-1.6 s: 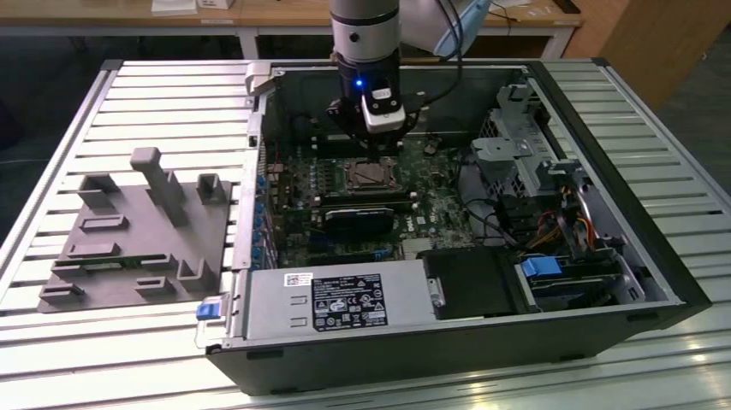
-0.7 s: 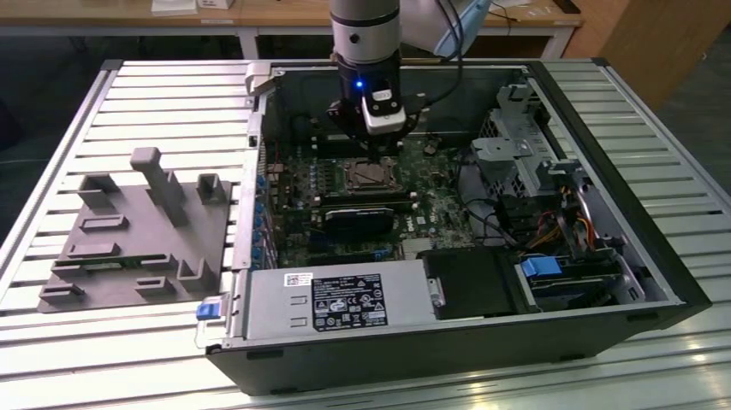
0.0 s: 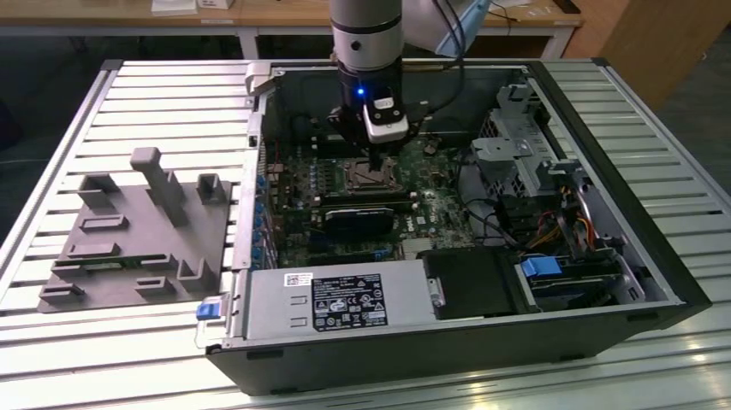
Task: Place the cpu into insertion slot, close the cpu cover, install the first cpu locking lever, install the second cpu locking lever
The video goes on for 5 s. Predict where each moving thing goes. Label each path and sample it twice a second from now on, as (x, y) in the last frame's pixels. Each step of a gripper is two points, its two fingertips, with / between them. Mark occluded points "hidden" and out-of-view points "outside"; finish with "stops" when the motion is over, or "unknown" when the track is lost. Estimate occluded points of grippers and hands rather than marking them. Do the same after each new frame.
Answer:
gripper: (378, 171)/(378, 171) (379, 177)/(379, 177) (380, 181)/(380, 181) (381, 183)/(380, 183) (376, 187)/(376, 186) (369, 189)/(368, 189) stops

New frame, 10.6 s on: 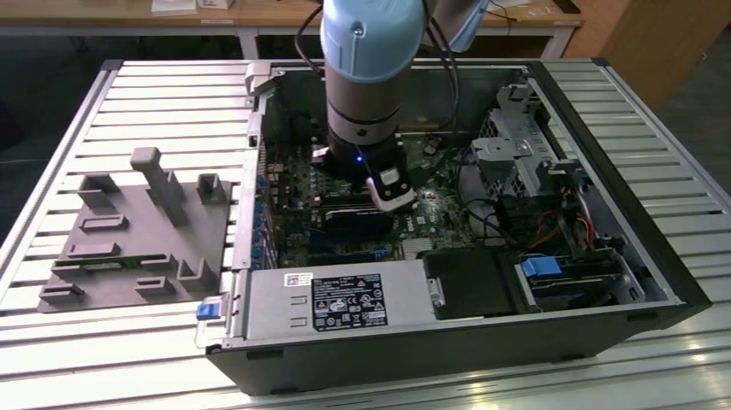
gripper: (359, 192)/(359, 192) (357, 192)/(357, 192) (355, 191)/(355, 191) (353, 192)/(353, 192) (351, 193)/(351, 193) (350, 195)/(350, 195) stops

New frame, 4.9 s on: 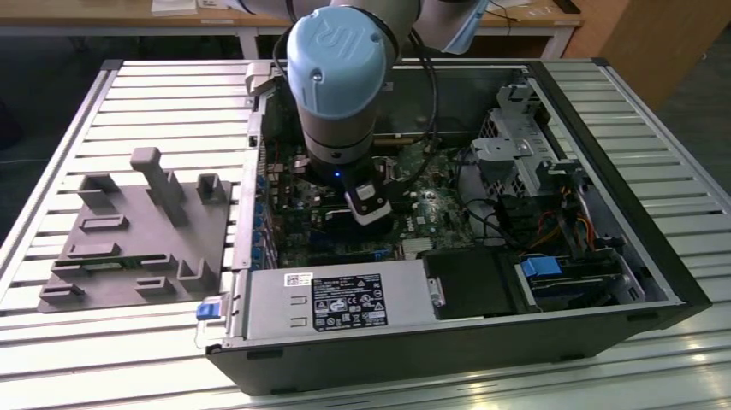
gripper: (344, 194)/(344, 194) (344, 194)/(344, 194) (344, 195)/(344, 195) (344, 196)/(344, 196) (344, 196)/(344, 196) (344, 195)/(344, 195) (344, 194)/(344, 194) (344, 192)/(344, 192) (344, 185)/(344, 185) (344, 180)/(344, 180) (349, 179)/(349, 179)

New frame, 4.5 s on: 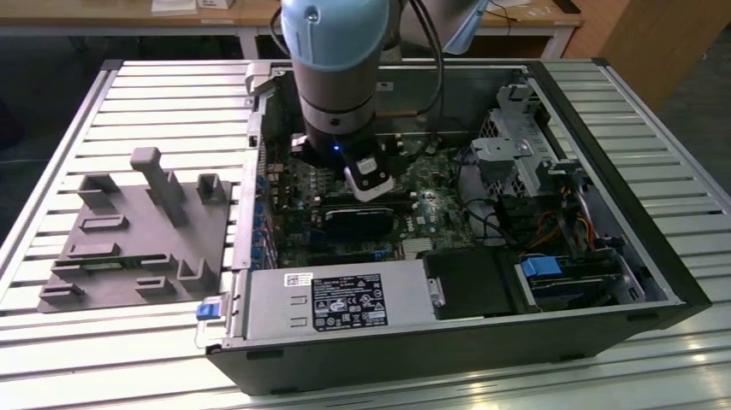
gripper: (344, 180)/(344, 180) (349, 179)/(349, 179) (360, 178)/(360, 178) (371, 178)/(371, 178) stops

